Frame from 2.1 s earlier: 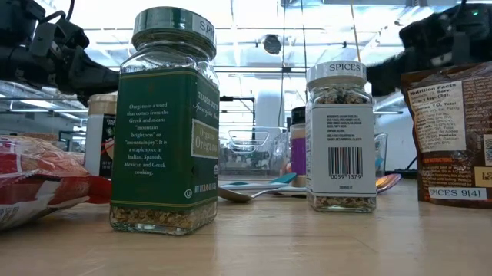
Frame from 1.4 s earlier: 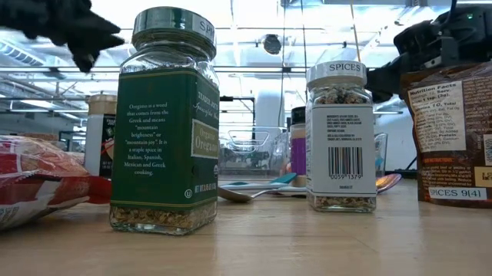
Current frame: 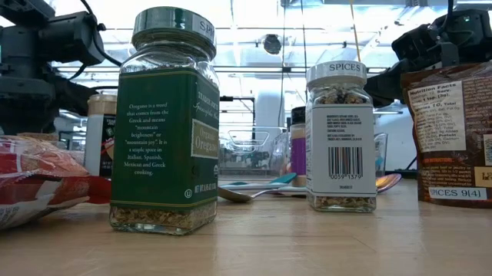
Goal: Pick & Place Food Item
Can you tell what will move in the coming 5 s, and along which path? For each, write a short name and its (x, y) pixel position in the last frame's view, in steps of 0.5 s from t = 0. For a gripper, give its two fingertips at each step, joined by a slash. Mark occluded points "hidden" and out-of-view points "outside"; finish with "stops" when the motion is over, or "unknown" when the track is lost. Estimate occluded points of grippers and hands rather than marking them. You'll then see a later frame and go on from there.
pink and yellow ramen packet: (55, 165) (55, 155) (79, 102) (135, 48) (221, 23) (259, 48) (269, 55) (269, 54) (269, 54) (291, 67) hidden
robot's left gripper: (24, 172)/(22, 170) (27, 149)/(27, 149) (56, 71)/(56, 71) (141, 14)/(141, 14) (234, 9)/(234, 9) (267, 30)/(267, 31) (269, 31)/(269, 31) (270, 31)/(270, 31) (270, 31)/(270, 31) (261, 30)/(271, 30) (255, 40)/(268, 40)
robot's right gripper: (357, 89)/(357, 89) (357, 90)/(357, 90) (357, 90)/(357, 90) (357, 90)/(357, 90) (345, 83)/(345, 84) (328, 40)/(329, 53) (301, 33)/(304, 45) (292, 38)/(294, 48) (294, 41)/(294, 41) (307, 49)/(307, 49) (338, 91)/(338, 91)

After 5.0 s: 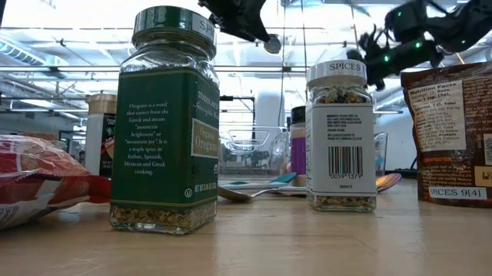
robot's right gripper: (338, 91)/(338, 91) (326, 104)/(326, 104) (305, 99)/(305, 99) (310, 121)/(310, 121) (338, 141)/(339, 140) (331, 115)/(340, 121) (339, 132)/(350, 142) (333, 128)/(341, 136) (327, 122)/(336, 128) (328, 141)/(336, 145) (332, 132)/(332, 132)

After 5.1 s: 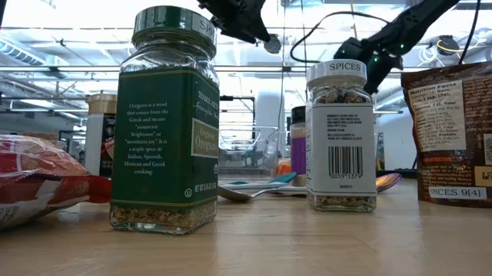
robot's left gripper: (256, 41)/(270, 40) (256, 41)/(270, 39) (256, 41)/(270, 39) (256, 41)/(270, 40) (256, 41)/(270, 40) (256, 41)/(270, 39) (256, 41)/(270, 39) (242, 34)/(252, 24) (180, 17)/outside (12, 67)/(29, 38) outside
robot's right gripper: (334, 128)/(334, 128) (342, 120)/(343, 120) (333, 137)/(343, 140) (338, 140)/(338, 140) (342, 134)/(342, 134) (362, 134)/(362, 134) (356, 128)/(358, 127) (342, 83)/(348, 83) (342, 45)/(340, 54) (343, 28)/(337, 38) (342, 33)/(336, 44)

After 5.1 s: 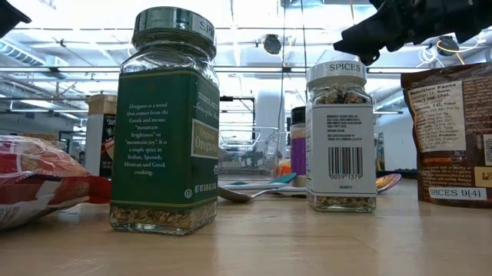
yellow snack bag: hidden hidden hidden hidden hidden hidden (133, 42) (223, 41) (244, 51) (253, 55) (275, 66)
robot's left gripper: outside outside outside outside outside outside (151, 34)/(151, 33) (236, 31)/(236, 31) (241, 36)/(241, 36) stops
robot's right gripper: (342, 34)/(336, 44) (345, 30)/(337, 42) (345, 31)/(337, 42) (345, 31)/(337, 42) (345, 31)/(337, 42) (345, 31)/(337, 42) (334, 25)/(329, 35) (298, 22)/(299, 36) (275, 27)/(277, 47) (268, 43)/(269, 52) (270, 47)/(270, 47)

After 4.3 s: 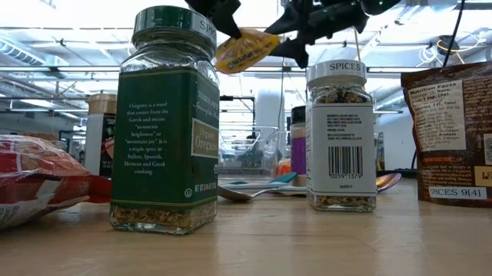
yellow snack bag: (244, 51) (266, 62) (288, 73) (309, 84) (302, 106) (301, 119) (304, 124) (306, 126) (307, 130) (307, 136) (308, 142)
robot's left gripper: (241, 36)/(241, 36) (242, 36)/(242, 36) (232, 13)/(241, 11) (223, 26)/(236, 23) (221, 30)/(235, 27) stops
robot's right gripper: (268, 39)/(270, 55) (269, 47)/(269, 48) (285, 46)/(285, 46) (308, 79)/(308, 79) (313, 98)/(313, 98) (311, 99)/(311, 99) (317, 103)/(317, 103) (320, 104)/(320, 104) (311, 116)/(311, 116) (300, 123)/(299, 121) (299, 107)/(303, 94)

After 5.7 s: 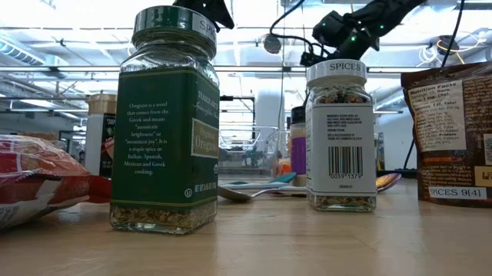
robot's left gripper: (221, 31)/(234, 27) (221, 31)/(234, 27) (221, 31)/(234, 28) (221, 31)/(234, 27) (221, 31)/(234, 27) (220, 32)/(234, 28) (215, 49)/(221, 38) (154, 29)/outside (94, 73)/(41, 30) (26, 135)/outside outside
robot's right gripper: (308, 109)/(309, 108) (306, 132)/(311, 132) (305, 139)/(307, 139) (301, 136)/(301, 136) (296, 135)/(296, 135) (294, 125)/(299, 125) (318, 84)/(322, 91) (337, 50)/(334, 63) (342, 35)/(335, 51) (342, 28)/(334, 44) (342, 28)/(334, 44)

